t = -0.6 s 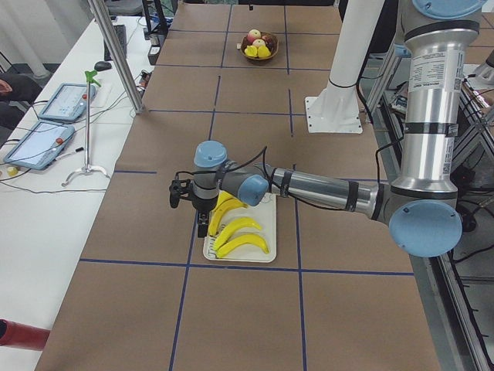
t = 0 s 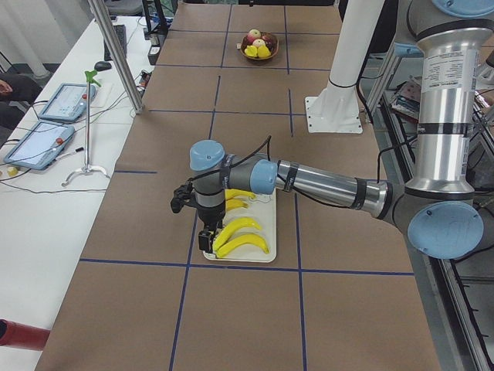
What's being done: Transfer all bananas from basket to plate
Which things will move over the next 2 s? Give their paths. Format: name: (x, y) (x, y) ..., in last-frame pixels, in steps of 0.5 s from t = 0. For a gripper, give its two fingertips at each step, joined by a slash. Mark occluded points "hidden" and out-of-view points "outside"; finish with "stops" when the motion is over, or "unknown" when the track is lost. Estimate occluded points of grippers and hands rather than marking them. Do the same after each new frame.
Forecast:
robot's left gripper: (210, 252)/(219, 229) (235, 265)/(242, 238) (240, 273)/(246, 244) (236, 274)/(244, 246) (243, 275)/(250, 247)

